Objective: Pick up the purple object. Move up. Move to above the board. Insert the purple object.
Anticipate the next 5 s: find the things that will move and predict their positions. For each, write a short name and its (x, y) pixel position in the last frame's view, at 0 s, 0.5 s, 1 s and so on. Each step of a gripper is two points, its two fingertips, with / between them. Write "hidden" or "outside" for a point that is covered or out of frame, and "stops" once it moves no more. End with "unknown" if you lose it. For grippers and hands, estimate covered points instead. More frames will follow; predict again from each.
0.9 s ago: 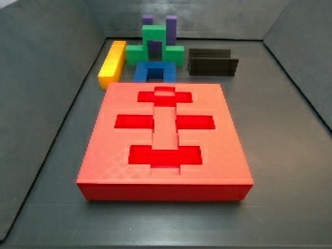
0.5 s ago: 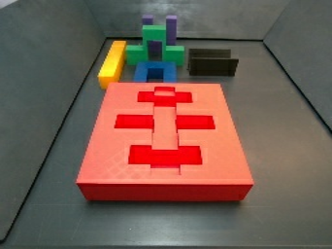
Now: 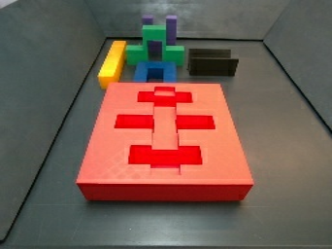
purple U-shaped block: (159, 34) (159, 34) (159, 34) (159, 34) (159, 34) (159, 34) (160, 34) (161, 33) (162, 31) (161, 32) (161, 17)
gripper: outside outside outside (188, 9)/(159, 7) (195, 16)/(167, 14) (189, 21)/(162, 19) (187, 27)/(160, 25) (180, 27)/(168, 26) (181, 25)/(169, 24) (179, 27)/(167, 26) (181, 11)/(168, 10)

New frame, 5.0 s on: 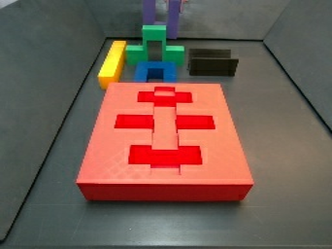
purple U-shaped block: (161, 17) hidden hidden hidden hidden (138, 0) (147, 16) (164, 61) (174, 119) (178, 127) (163, 129)
gripper: (181, 11)/(168, 10) outside outside outside outside outside outside (213, 43)/(179, 43) (223, 107)/(192, 108) (220, 115)/(189, 117) (205, 117)/(175, 118)

